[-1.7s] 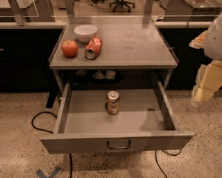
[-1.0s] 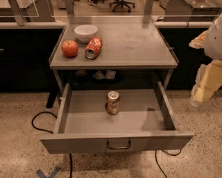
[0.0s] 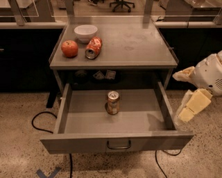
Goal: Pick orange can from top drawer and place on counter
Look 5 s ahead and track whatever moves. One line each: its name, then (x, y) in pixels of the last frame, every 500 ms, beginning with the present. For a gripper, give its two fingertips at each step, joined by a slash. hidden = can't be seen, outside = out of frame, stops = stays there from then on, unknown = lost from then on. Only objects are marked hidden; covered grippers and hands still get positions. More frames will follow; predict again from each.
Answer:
robot gripper with yellow fingers: (177, 122)/(174, 76) (174, 126)/(172, 79) (164, 126)/(167, 80) (152, 124)/(161, 80) (140, 122)/(154, 80) (140, 116)/(160, 86) (140, 108)/(160, 86) (135, 107)/(156, 86) (125, 117)/(145, 92) (115, 123)/(135, 95) (106, 123)/(126, 96)

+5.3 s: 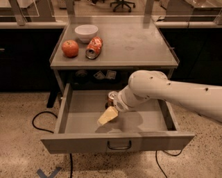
orange-gold drink can: (113, 103) (113, 103) (113, 103) (114, 102) (114, 102) (114, 103) (113, 103) (109, 104) (109, 105) (109, 103) (108, 92)
robot gripper with yellow fingers: (99, 123)/(120, 96) (99, 123)/(120, 96) (97, 122)/(119, 95) (95, 111)/(120, 89) (93, 111)/(119, 89) (93, 112)/(117, 91) (96, 111)/(116, 93) (99, 106)/(111, 98) (100, 105)/(110, 98) (99, 103)/(110, 96) (99, 92)/(110, 84)

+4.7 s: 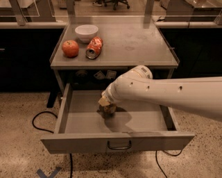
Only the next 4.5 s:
orange-gold drink can: (109, 102) (108, 86) (108, 71) (116, 48) (119, 36) (119, 36) (117, 43) stops
robot gripper with yellow fingers: (99, 103)/(110, 95) (98, 87)/(110, 79) (97, 71)/(110, 63) (105, 48)/(118, 40) (109, 35)/(121, 28) (109, 35)/(121, 28) (108, 40)/(119, 34) stops

